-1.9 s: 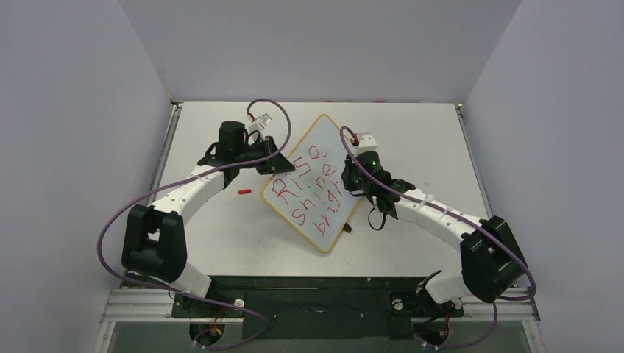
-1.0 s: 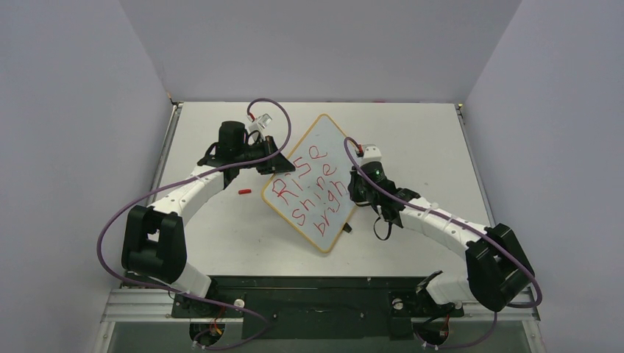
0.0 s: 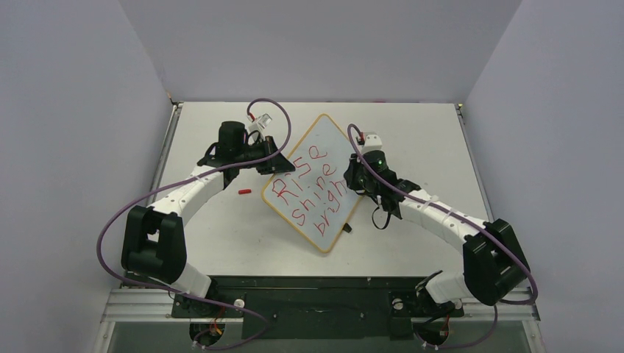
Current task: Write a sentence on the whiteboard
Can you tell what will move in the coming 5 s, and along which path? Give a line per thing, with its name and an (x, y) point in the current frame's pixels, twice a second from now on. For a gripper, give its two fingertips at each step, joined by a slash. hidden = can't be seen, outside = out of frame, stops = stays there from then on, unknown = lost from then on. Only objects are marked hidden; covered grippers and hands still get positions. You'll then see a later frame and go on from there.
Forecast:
white marker pen: (354, 178) (355, 173) (355, 168) (355, 169) (354, 170) (354, 171) (358, 179) (362, 183) (364, 180) (367, 177) (369, 176)
robot's right gripper: (346, 175)/(348, 174) (347, 168)/(349, 168) (346, 163)/(349, 163) (345, 160)/(348, 160) (343, 164)/(346, 164) (345, 167)/(348, 167) (350, 176)/(353, 176) (354, 181)/(357, 181) (354, 172)/(357, 172) (357, 169)/(360, 169) (361, 173)/(364, 174)

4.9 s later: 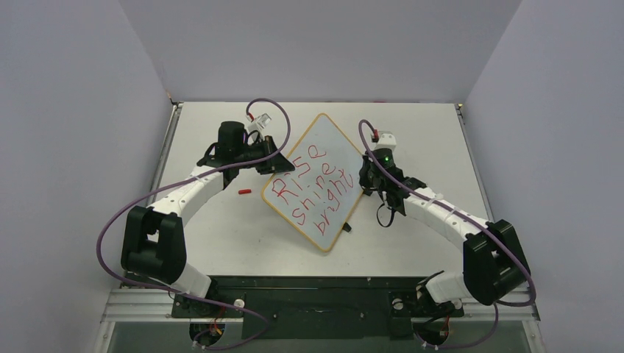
white marker pen: (369, 176) (371, 177) (374, 179) (376, 180) (378, 180) (379, 180) (380, 181) (380, 181) stops
robot's left gripper: (293, 167)/(294, 167) (293, 167)/(294, 167) (292, 167)/(293, 167) (291, 167)/(292, 167) (286, 166)/(290, 165) (282, 165)/(288, 163) (280, 165)/(290, 163) (270, 155)/(283, 153) (229, 157)/(244, 147) (206, 189)/(214, 171) (207, 206)/(211, 189)
robot's right gripper: (361, 172)/(364, 173) (360, 174)/(363, 174) (364, 173)/(367, 173) (369, 176)/(372, 177) (371, 174)/(374, 174) (371, 176)/(374, 177) (372, 178)/(375, 178) (372, 177)/(375, 178) (374, 177)/(377, 177) stops

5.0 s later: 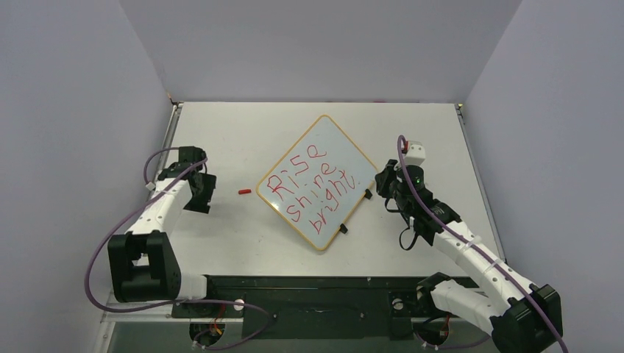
white marker pen: (385, 181) (386, 182) (387, 183) (388, 184) (388, 184) (389, 184) (389, 180) (385, 175) (368, 175) (350, 180) (344, 180)
red marker cap: (245, 192) (245, 192) (245, 192) (245, 192) (245, 193) (245, 193) (237, 186) (219, 174) (232, 157) (270, 152) (283, 154)
robot's left gripper: (208, 207)/(212, 189) (222, 203)/(225, 187) (237, 194)/(240, 181) (240, 197)/(243, 187) (241, 197)/(243, 188) (243, 194)/(243, 192) (237, 190)/(237, 188) (214, 175)/(215, 172) (227, 156)/(228, 154) (268, 151)/(268, 149) (290, 155)/(290, 153)
robot's right gripper: (377, 176)/(380, 176) (379, 178)/(382, 178) (380, 179)/(383, 179) (382, 179)/(385, 179) (382, 179)/(385, 179) (383, 179)/(385, 179) (382, 174)/(385, 174) (373, 167)/(376, 167) (356, 168)/(358, 167) (340, 175)/(343, 174) (328, 177)/(331, 175)

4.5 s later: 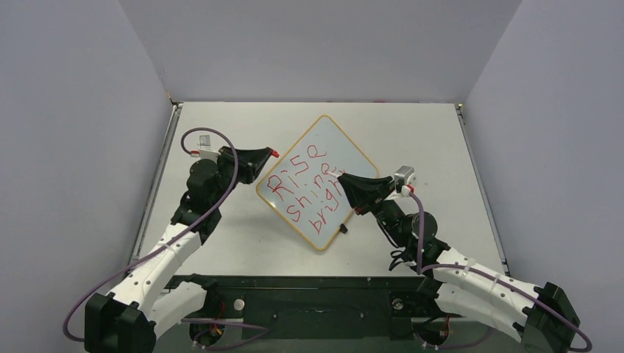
white marker pen: (349, 180) (344, 180) (339, 180) (334, 180) (331, 179) (331, 177) (331, 176) (330, 175) (330, 174) (327, 174) (322, 172)
red marker cap: (273, 152) (284, 154) (295, 156) (302, 157) stops
robot's left gripper: (269, 151)/(269, 149) (291, 155)/(291, 153) (299, 156)/(299, 154) stops
robot's right gripper: (340, 175)/(342, 173) (328, 177)/(331, 175) (325, 173)/(328, 171) (321, 171)/(324, 169) (319, 168)/(322, 166) (318, 166)/(321, 165) (318, 165)/(322, 163) (318, 164)/(321, 162) (317, 163)/(320, 161) (314, 164)/(317, 162) (309, 160)/(312, 159)

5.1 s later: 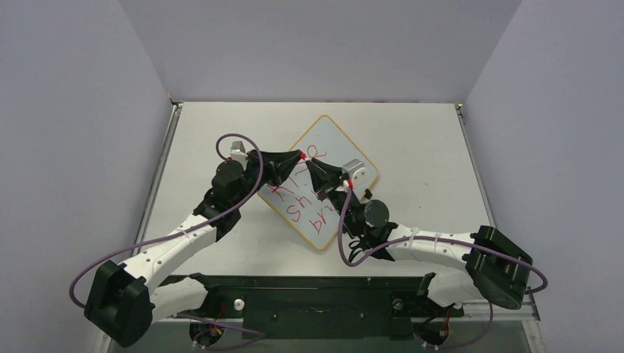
white marker pen: (320, 172) (319, 156) (317, 141) (316, 125) (315, 130) (335, 133) (367, 136) hidden (386, 194) (382, 204) (382, 205)
red marker cap: (301, 155) (295, 143) (289, 131) (283, 119) (282, 124) (306, 126) (343, 124) hidden (383, 210) (380, 220) (380, 221)
robot's left gripper: (301, 155)/(300, 152) (294, 149)/(294, 147) (289, 133)/(288, 131) (284, 122)/(284, 120) (287, 123)/(286, 121) (309, 145)/(308, 139) (308, 152)/(310, 147) (270, 140)/(278, 135) (232, 145)/(242, 138) (222, 149)/(232, 142) (219, 151)/(232, 144)
robot's right gripper: (308, 160)/(311, 158) (303, 154)/(306, 152) (299, 137)/(302, 136) (296, 118)/(298, 117) (297, 118)/(299, 117) (302, 123)/(304, 122) (361, 126)/(364, 126) (396, 166)/(400, 166) (384, 201)/(387, 201) (381, 206)/(391, 207) (389, 188)/(404, 192)

